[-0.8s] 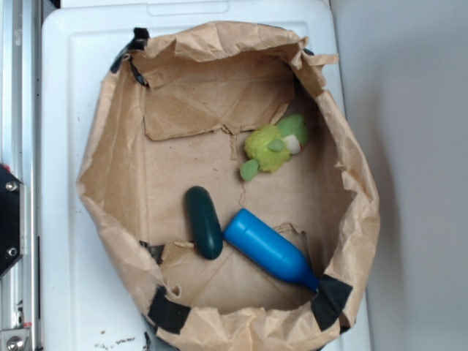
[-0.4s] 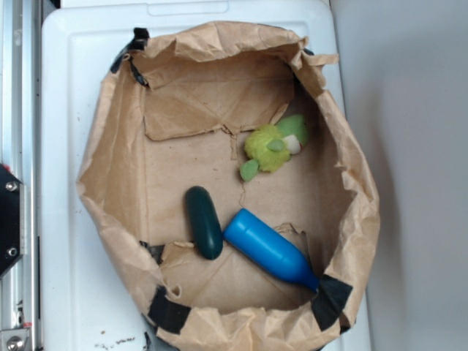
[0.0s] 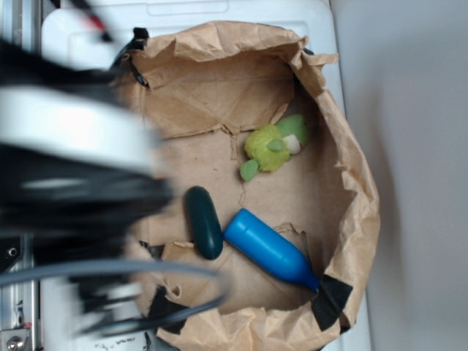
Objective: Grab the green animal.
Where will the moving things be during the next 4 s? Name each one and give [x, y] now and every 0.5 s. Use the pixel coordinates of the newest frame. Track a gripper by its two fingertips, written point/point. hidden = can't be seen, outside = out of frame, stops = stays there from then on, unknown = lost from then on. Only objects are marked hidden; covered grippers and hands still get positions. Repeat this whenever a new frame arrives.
green plush animal: [273, 146] [273, 146] [273, 146] [273, 146] [273, 146] [273, 146] [277, 149] [292, 158] [279, 165]
black robot gripper: outside outside [259, 102]/[285, 206] [243, 91]/[276, 189] [228, 80]/[267, 171] [240, 104]/[271, 181] [254, 126]/[280, 194] [279, 144]/[294, 184] [270, 151]/[283, 186]

